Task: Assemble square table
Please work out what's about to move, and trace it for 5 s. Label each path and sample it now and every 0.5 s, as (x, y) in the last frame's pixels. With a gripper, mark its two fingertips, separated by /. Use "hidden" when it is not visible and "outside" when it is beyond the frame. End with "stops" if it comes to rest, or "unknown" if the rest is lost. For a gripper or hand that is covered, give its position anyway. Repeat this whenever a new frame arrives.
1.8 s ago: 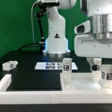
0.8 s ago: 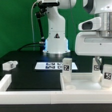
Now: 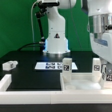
gripper: (106, 70)/(109, 73) (103, 68)/outside (98, 70)/outside (101, 72)/outside (103, 72)/(111, 74) (107, 72)/(109, 75) (104, 72)/outside (100, 72)/outside (100, 73)/outside (102, 73)/(110, 74) (107, 72)/(109, 74)

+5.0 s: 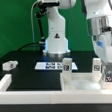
gripper: (107, 72)/(109, 74) (102, 72)/outside (98, 73)/outside (101, 73)/outside (103, 72)/outside (103, 71)/(107, 73) (105, 71)/(104, 73) (106, 71)/(106, 74) (104, 70)/(107, 73) (83, 54)/(86, 53) (81, 53)/(85, 52)

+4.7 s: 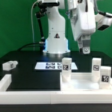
gripper: (83, 54)/(86, 53) (67, 47)/(71, 44) (59, 43)/(70, 39) (37, 46)/(53, 43) (21, 46)/(40, 45) (10, 57)/(27, 57) (7, 58)/(23, 57) outside/(13, 56) outside/(9, 59) outside/(8, 59) (1, 65)/(11, 66)

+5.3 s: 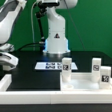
white table leg with tags: (10, 66) (11, 63) (12, 61) (13, 58) (14, 55) (16, 52) (20, 50) (36, 49) (53, 47) (64, 49) (61, 55)
gripper: (1, 65)/(12, 66) (2, 65)/(11, 66) (4, 65)/(9, 66) (6, 59)/(12, 59) (7, 52)/(13, 52) (14, 41)/(21, 40) (22, 43)/(30, 44) (25, 33)/(33, 33) (45, 35)/(54, 35) (61, 41)/(70, 41) (55, 46)/(64, 47)

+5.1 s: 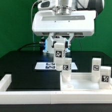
white table leg with tags: (59, 56) (68, 62) (65, 63) (68, 70) (70, 72) (69, 73) (69, 73) (69, 74) (68, 75) (68, 75) (68, 76)
gripper: (56, 47)/(65, 47) (64, 52)/(73, 53) (62, 54)/(72, 54) (64, 60)/(74, 61) (68, 63)/(78, 64) (66, 63)/(76, 64) (65, 63)/(75, 64) (66, 64)/(76, 65) (64, 65)/(76, 66) (60, 65)/(80, 67) (60, 65)/(80, 67)

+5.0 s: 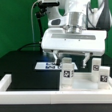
white table leg with tags: (104, 78) (104, 78) (104, 78) (104, 78) (105, 78) (106, 78) stops
white table leg with tags: (68, 76) (68, 76) (68, 76) (68, 76) (69, 76) (69, 77) (70, 77) (70, 77) (70, 77) (70, 77) (71, 77)
gripper: (60, 65)/(80, 67) (62, 64)/(82, 64) (60, 65)/(81, 65) (57, 70)/(77, 71) (63, 70)/(70, 71) (64, 71)/(65, 73) (66, 71)/(64, 75) (64, 70)/(76, 74) (62, 70)/(78, 73) (67, 71)/(73, 73) (70, 72)/(69, 74)

